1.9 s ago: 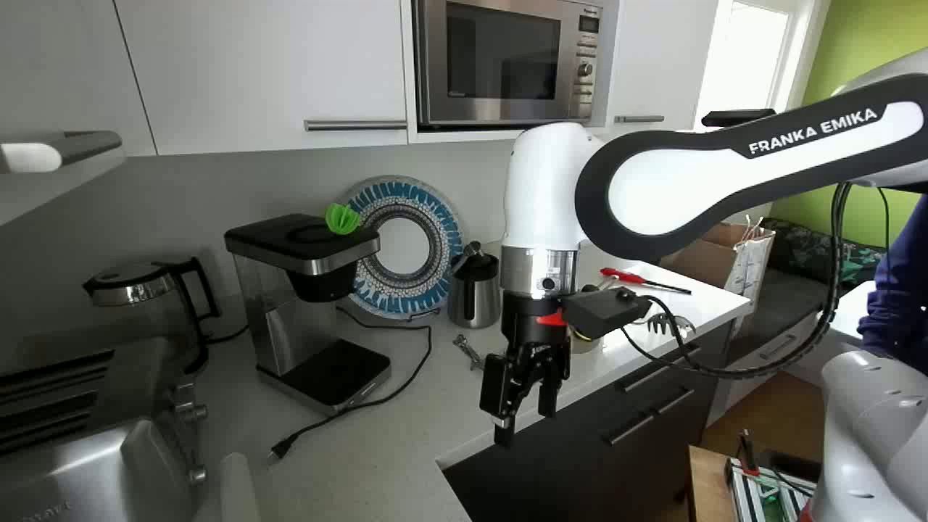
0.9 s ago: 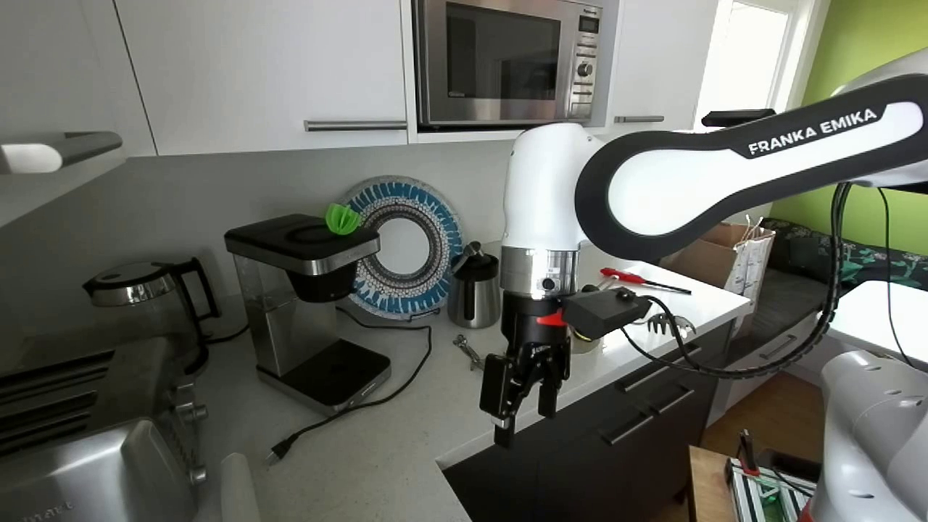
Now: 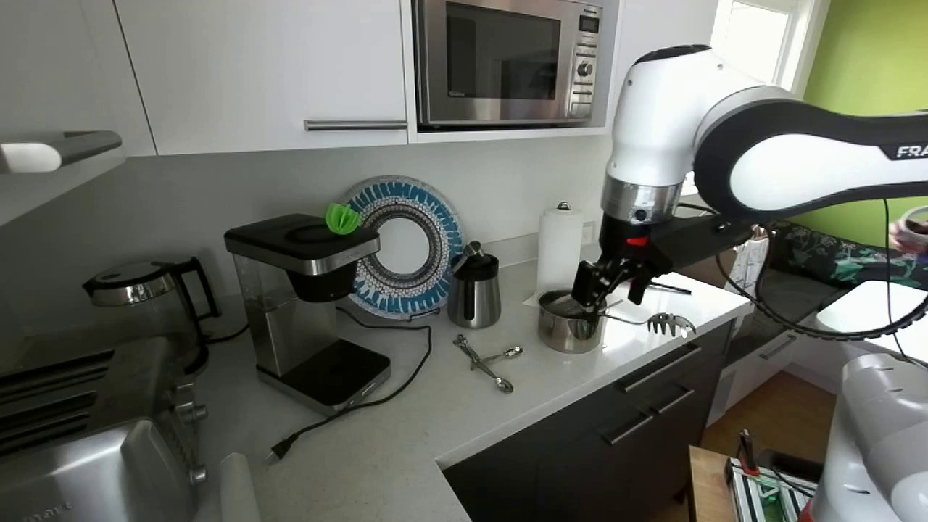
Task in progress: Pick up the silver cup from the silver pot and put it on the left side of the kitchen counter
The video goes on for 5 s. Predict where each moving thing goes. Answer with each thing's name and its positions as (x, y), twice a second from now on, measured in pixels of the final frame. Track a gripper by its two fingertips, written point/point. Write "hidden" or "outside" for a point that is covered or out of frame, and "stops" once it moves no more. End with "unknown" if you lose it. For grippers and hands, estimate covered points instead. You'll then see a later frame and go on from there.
gripper: (632, 301)/(590, 320) (653, 281)/(608, 296) (693, 260)/(647, 272) (676, 251)/(631, 254) (627, 246)/(589, 237) (619, 251)/(582, 242) (605, 264)/(571, 251) (588, 284)/(555, 270) (585, 287)/(553, 269) (588, 296)/(557, 278) (581, 299)/(566, 290)

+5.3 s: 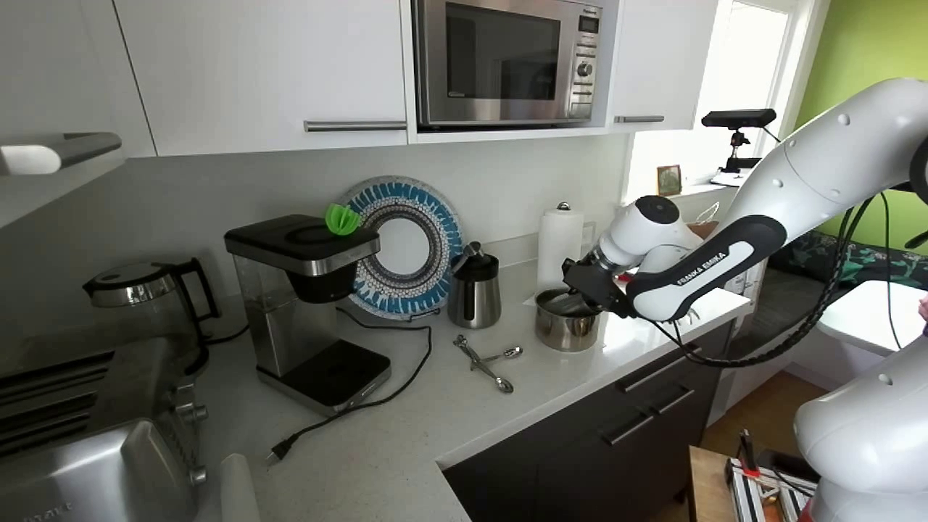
silver cup: (576, 302) (577, 304) (584, 304) (618, 281) (609, 261) (576, 255) (560, 262) (495, 280) (438, 313) (398, 349) (372, 371)
silver pot: (567, 319) (564, 321) (569, 326) (612, 335) (622, 334) stops
gripper: (574, 295)/(569, 293) (562, 295)/(560, 294) (575, 302)/(573, 301) (622, 253)/(620, 252) (607, 244)/(605, 243) (574, 237)/(572, 237) (564, 242)/(562, 242) (498, 261)/(496, 261) (421, 283)/(419, 283) (400, 317)/(398, 317) (358, 363)/(357, 365)

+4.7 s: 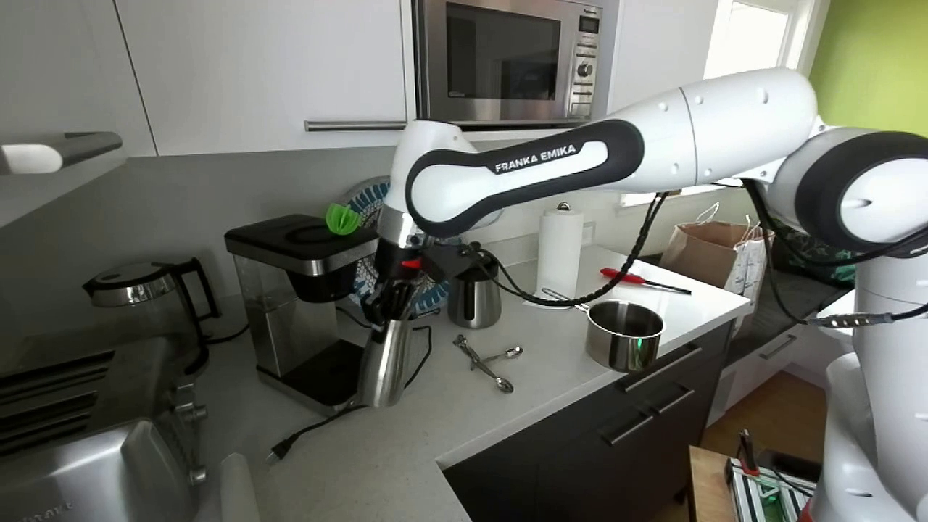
silver cup: (384, 361) (366, 376) (349, 388) (327, 403) (305, 416) (284, 426) (271, 440) (282, 452) (293, 457) stops
gripper: (381, 339)/(380, 340) (351, 365)/(349, 367) (342, 372)/(340, 374) (300, 401)/(298, 404) (301, 405)/(299, 408) (277, 409)/(275, 412) (260, 426)/(258, 429) (265, 437)/(263, 440) (288, 433)/(280, 448) (299, 384)/(281, 428) (286, 361)/(268, 416)

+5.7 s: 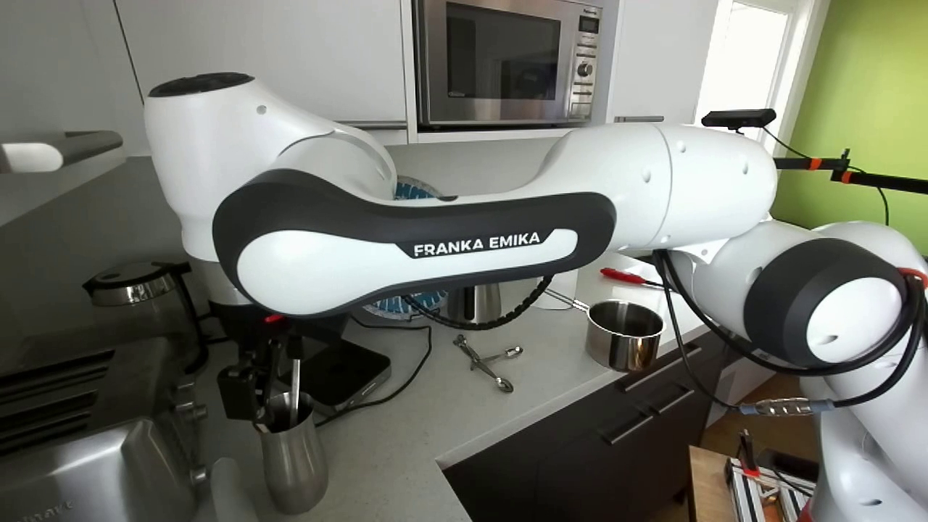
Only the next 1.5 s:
gripper: (297, 356)/(268, 414) (294, 363)/(259, 427) (362, 372)/(313, 448) (401, 374)/(359, 450)

